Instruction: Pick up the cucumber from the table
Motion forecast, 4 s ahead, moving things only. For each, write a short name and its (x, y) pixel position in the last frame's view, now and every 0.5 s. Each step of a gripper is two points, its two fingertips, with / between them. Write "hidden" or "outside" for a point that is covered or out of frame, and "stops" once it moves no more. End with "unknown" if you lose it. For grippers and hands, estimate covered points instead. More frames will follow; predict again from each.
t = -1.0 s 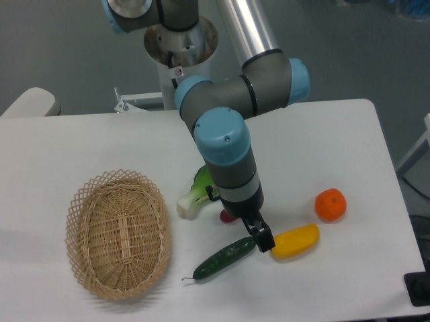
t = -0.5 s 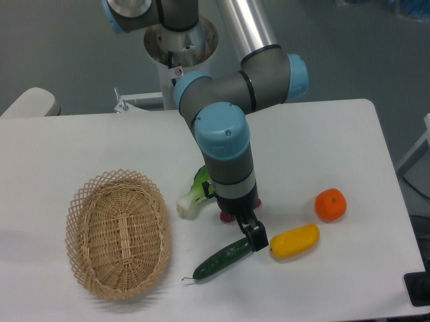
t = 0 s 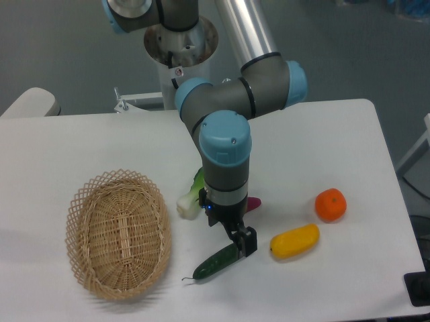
dark green cucumber: (224, 258) (224, 258) (224, 258) (224, 258) (224, 258) (225, 260) (215, 260) (171, 250) (152, 245)
gripper: (240, 254)/(214, 225) (230, 262)/(204, 234) (236, 262)/(212, 236) (241, 270)/(217, 243) (243, 267)/(220, 241) (235, 260)/(228, 252) (234, 261)/(227, 254) (169, 245)/(162, 237) (162, 242)/(154, 235)

